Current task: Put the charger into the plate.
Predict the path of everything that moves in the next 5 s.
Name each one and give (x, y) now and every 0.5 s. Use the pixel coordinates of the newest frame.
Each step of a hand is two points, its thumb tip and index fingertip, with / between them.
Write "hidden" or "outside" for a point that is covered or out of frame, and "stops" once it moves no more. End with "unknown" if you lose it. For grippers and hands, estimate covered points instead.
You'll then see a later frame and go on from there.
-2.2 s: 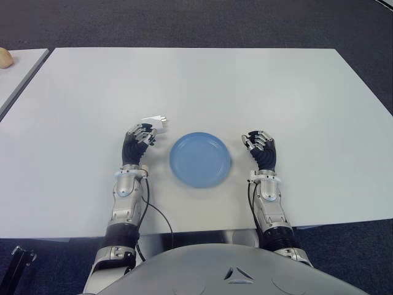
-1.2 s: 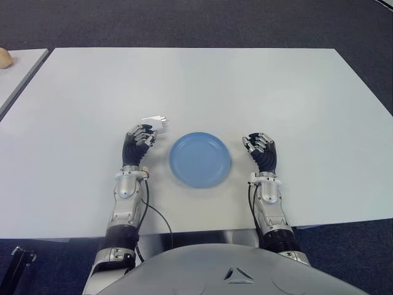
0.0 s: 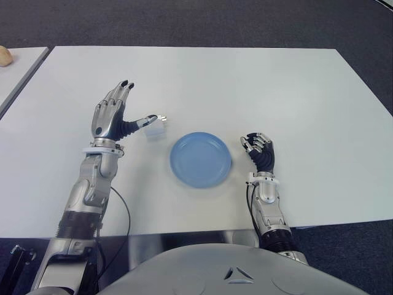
left robot hand: (157, 117)/(133, 84) (161, 120)/(141, 90) (165, 123)/(149, 95) (166, 129)/(155, 103) (165, 137)/(156, 113) (164, 139)/(154, 116) (164, 138)/(153, 116) (162, 135)/(149, 114) (160, 132)/(146, 112) stops

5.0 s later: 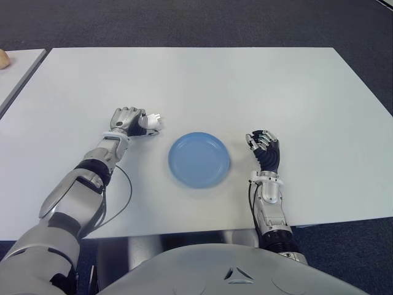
white charger: (149, 122) (150, 111) (159, 101) (178, 106) (192, 115) (196, 134) (200, 148) (198, 147) (198, 147) (200, 147) (205, 147)
left robot hand: (158, 132)/(145, 113) (160, 122)/(146, 103) (170, 114)/(154, 90) (188, 120)/(174, 94) (200, 131)/(189, 103) (203, 148)/(196, 121) (205, 161)/(200, 135) (203, 160)/(198, 134) (202, 159)/(201, 132) (203, 160)/(207, 130) (205, 161)/(211, 131)

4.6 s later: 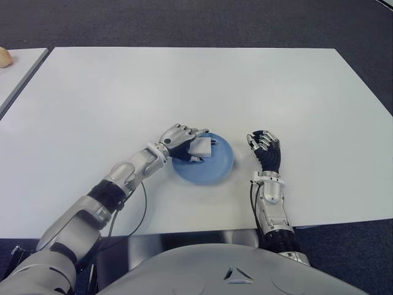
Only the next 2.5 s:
left robot hand: (203, 160)/(209, 130) (206, 162)/(211, 132) (208, 161)/(212, 130) (198, 144)/(194, 114) (181, 133)/(165, 107) (174, 132)/(157, 111)

